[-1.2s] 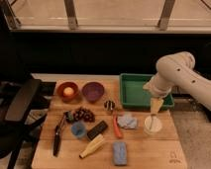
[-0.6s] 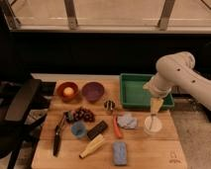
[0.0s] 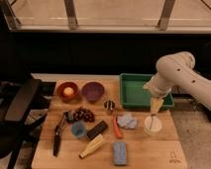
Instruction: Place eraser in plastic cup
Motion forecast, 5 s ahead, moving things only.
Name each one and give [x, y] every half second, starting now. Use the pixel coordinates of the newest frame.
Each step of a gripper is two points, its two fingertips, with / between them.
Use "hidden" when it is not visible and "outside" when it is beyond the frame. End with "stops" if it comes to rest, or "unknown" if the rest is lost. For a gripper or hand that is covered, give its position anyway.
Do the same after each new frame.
robot's right gripper: [152, 112]/[144, 90] [152, 112]/[144, 90] [152, 112]/[144, 90] [149, 116]/[137, 94] [134, 124]/[117, 104] [119, 134]/[102, 114] [114, 139]/[97, 119] [113, 136]/[97, 117] [110, 133]/[95, 115] [109, 136]/[95, 119] [109, 137]/[97, 120]

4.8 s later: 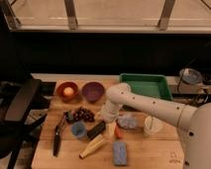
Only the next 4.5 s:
black eraser: [97, 130] [97, 130] [98, 130] [98, 123] [96, 116] [89, 120] [82, 124] [79, 126] stops
robot's right gripper: [109, 137]/[96, 120] [107, 136]/[99, 123] [104, 130]/[102, 128] [106, 120]/[106, 119] [103, 114]/[102, 112] [92, 118]/[91, 117] [89, 121]/[88, 120] [90, 127]/[82, 120] [93, 132]/[77, 115] [94, 132]/[78, 115]

